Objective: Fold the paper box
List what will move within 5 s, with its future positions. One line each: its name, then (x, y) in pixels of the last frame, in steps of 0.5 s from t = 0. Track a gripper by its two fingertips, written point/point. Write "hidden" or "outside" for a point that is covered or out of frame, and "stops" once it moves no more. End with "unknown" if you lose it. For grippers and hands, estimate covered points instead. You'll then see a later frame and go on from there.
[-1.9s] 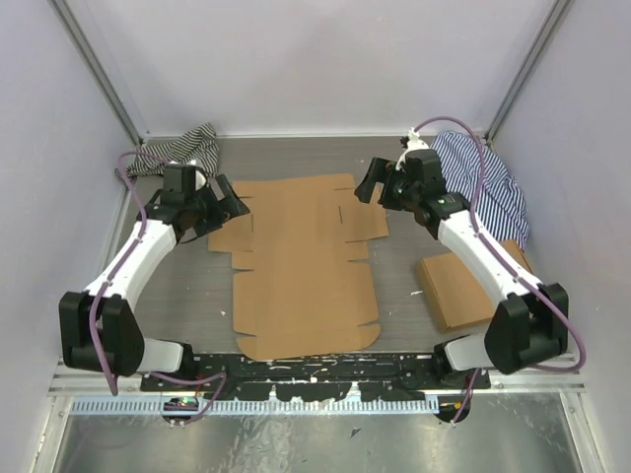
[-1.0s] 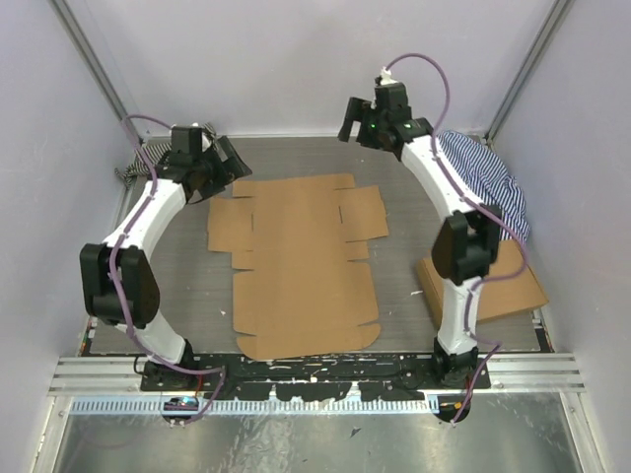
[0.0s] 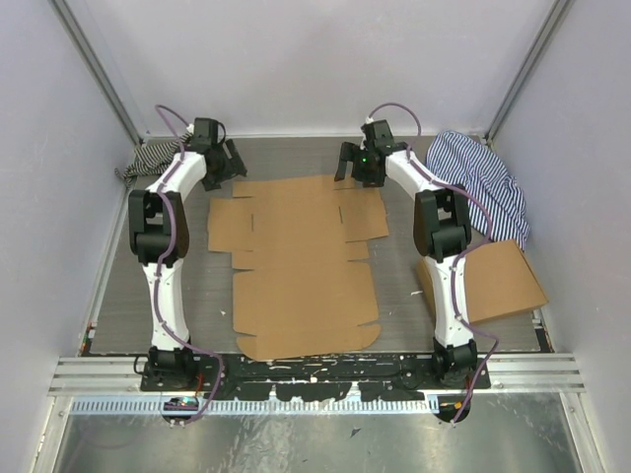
unfolded brown cardboard box blank: (300, 263) (300, 263) (300, 263) (304, 265) (307, 267) (314, 266) (319, 268) (320, 264) (320, 266) (320, 269) (321, 272)
robot's left gripper: (220, 186)/(243, 174) (225, 184)/(245, 174) (231, 187)/(247, 178) (239, 187)/(246, 183) (248, 181)/(253, 179) (260, 175)/(260, 175) (259, 183)/(259, 183) (259, 170)/(259, 170) (259, 169)/(259, 169) (264, 175)/(264, 175) (268, 181)/(268, 181)
robot's right gripper: (336, 180)/(362, 185) (336, 177)/(362, 182) (336, 179)/(362, 184) (336, 177)/(362, 183) (339, 183)/(359, 188) (341, 192)/(360, 196) (349, 185)/(376, 191) (362, 173)/(386, 180) (359, 172)/(373, 175) (356, 176)/(362, 177) (344, 182)/(358, 185)

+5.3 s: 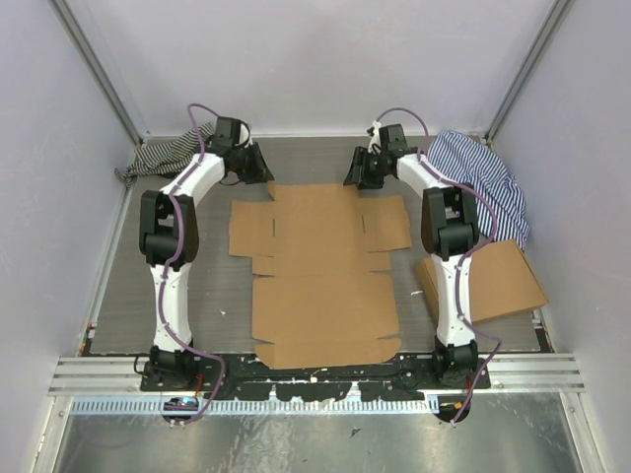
robot's left gripper: (267, 180)/(272, 178) (271, 179)/(277, 176) (278, 186)/(283, 183) (278, 191)/(281, 189) (278, 191)/(280, 190) (278, 192)/(280, 190) (278, 192)/(280, 191) (275, 175)/(278, 173) (248, 200)/(260, 193) (243, 260)/(261, 248) (239, 272)/(258, 263)
robot's right gripper: (344, 184)/(357, 187) (342, 186)/(356, 189) (339, 186)/(354, 188) (332, 183)/(350, 186) (332, 185)/(351, 187) (325, 183)/(344, 185) (323, 188)/(340, 190) (327, 184)/(345, 187) (354, 174)/(379, 180) (360, 248)/(391, 254) (364, 245)/(395, 253)

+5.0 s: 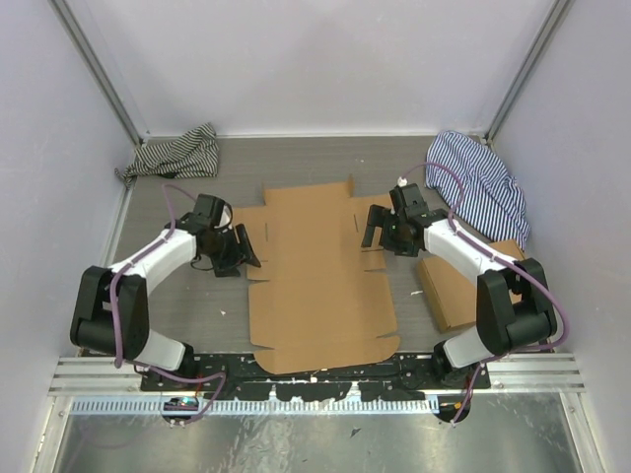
unfolded brown cardboard box blank: (317, 278) (316, 277) (315, 277) (309, 267) (305, 263) (303, 263) (302, 264) (302, 265) (299, 265) (296, 263) (299, 260)
robot's left gripper: (239, 273)/(258, 264) (249, 276)/(258, 271) (252, 267)/(252, 267) (247, 253)/(247, 253) (245, 249)/(245, 249) (242, 248)/(242, 248) (240, 250)/(240, 250) (240, 253)/(240, 253) (236, 251)/(236, 251) (233, 248)/(233, 248) (235, 254)/(235, 254)
robot's right gripper: (364, 245)/(395, 253) (365, 242)/(395, 249) (365, 245)/(396, 252) (358, 252)/(387, 260) (351, 244)/(379, 251) (346, 242)/(372, 249) (341, 236)/(364, 243) (348, 233)/(367, 237) (345, 237)/(371, 244) (337, 235)/(356, 242) (345, 230)/(363, 236)

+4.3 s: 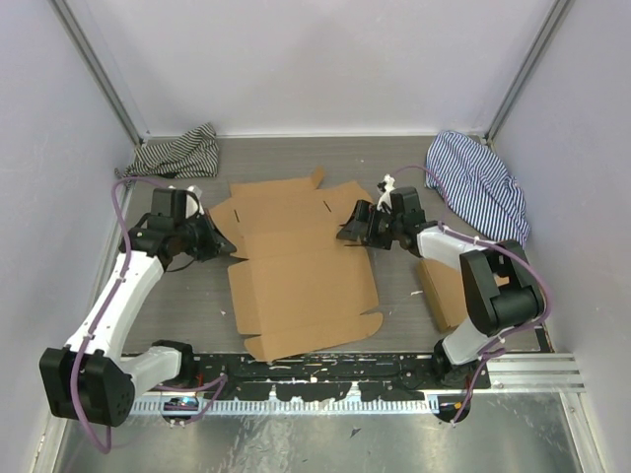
unfolded brown cardboard box blank: (295, 264) (298, 261) (301, 258) (303, 261) (304, 265) (306, 268) (307, 266) (308, 268) (310, 273) (312, 277) (314, 278)
robot's left gripper: (233, 249)/(233, 249) (233, 251)/(233, 251) (235, 255)/(235, 255) (241, 263)/(241, 263) (241, 268)/(241, 268) (243, 266)/(243, 266) (244, 265)/(244, 265) (246, 265)/(246, 265) (248, 268)/(248, 268) (251, 265)/(251, 265) (265, 267)/(273, 264)
robot's right gripper: (339, 235)/(362, 242) (340, 236)/(358, 243) (346, 222)/(364, 227) (357, 236)/(371, 239) (354, 241)/(376, 248) (346, 242)/(371, 247) (346, 243)/(371, 247) (339, 241)/(364, 244) (345, 244)/(372, 247) (356, 263)/(383, 267) (354, 264)/(380, 268)

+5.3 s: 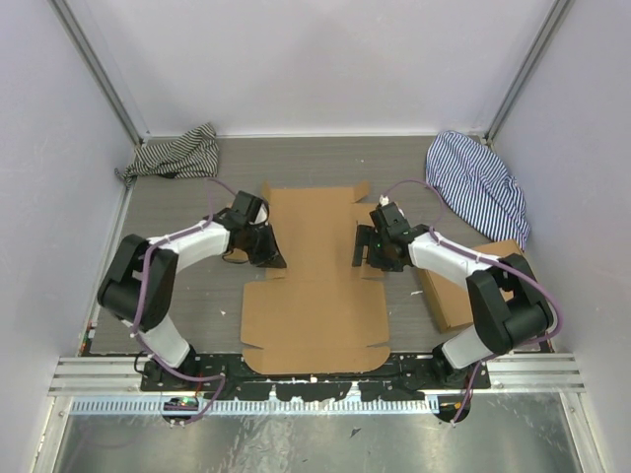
unfolded brown cardboard box blank: (314, 278) (318, 277) (322, 275) (325, 273) (325, 272) (324, 270) (321, 270) (312, 274) (305, 277) stops
robot's left gripper: (283, 266)/(285, 265) (290, 268)/(290, 268) (295, 265)/(295, 265) (296, 264)/(296, 264) (296, 265)/(296, 265) (296, 264)/(296, 264) (297, 264)/(297, 264) (289, 264)/(289, 264) (263, 263)/(269, 261) (240, 230)/(254, 224) (236, 192)/(248, 185)
robot's right gripper: (354, 264)/(381, 269) (361, 264)/(389, 270) (367, 259)/(397, 268) (365, 256)/(394, 264) (363, 251)/(392, 259) (337, 244)/(365, 249) (328, 248)/(354, 253) (325, 256)/(351, 260) (338, 252)/(366, 255) (341, 218)/(372, 220) (350, 186)/(376, 189)

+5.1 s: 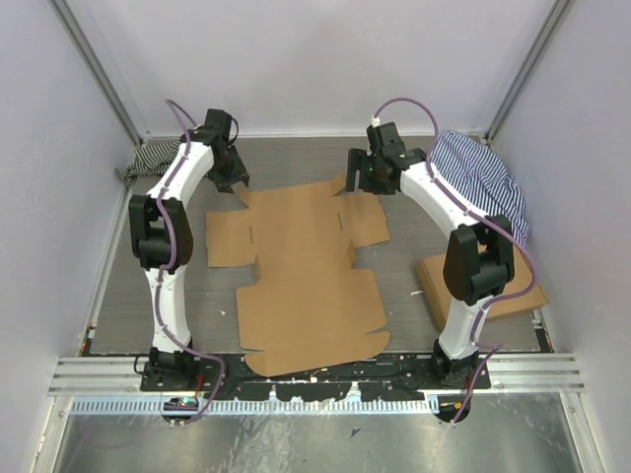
unfolded brown cardboard box blank: (304, 277) (304, 277) (305, 276) (312, 268) (313, 249) (308, 252) (303, 257) (299, 261) (304, 269) (302, 268) (301, 261)
robot's left gripper: (232, 191)/(244, 184) (228, 190)/(239, 184) (235, 193)/(243, 189) (246, 188)/(246, 188) (249, 160)/(249, 160) (242, 165)/(242, 165) (243, 173)/(243, 173) (240, 170)/(240, 170) (239, 169)/(239, 169) (220, 165)/(247, 168) (231, 173)/(256, 175)
robot's right gripper: (347, 190)/(373, 192) (346, 192)/(372, 194) (346, 195)/(372, 197) (353, 188)/(378, 191) (354, 169)/(377, 167) (360, 163)/(377, 159) (355, 160)/(376, 154) (355, 172)/(374, 167) (357, 179)/(359, 178) (350, 205)/(350, 204) (342, 181)/(343, 180)

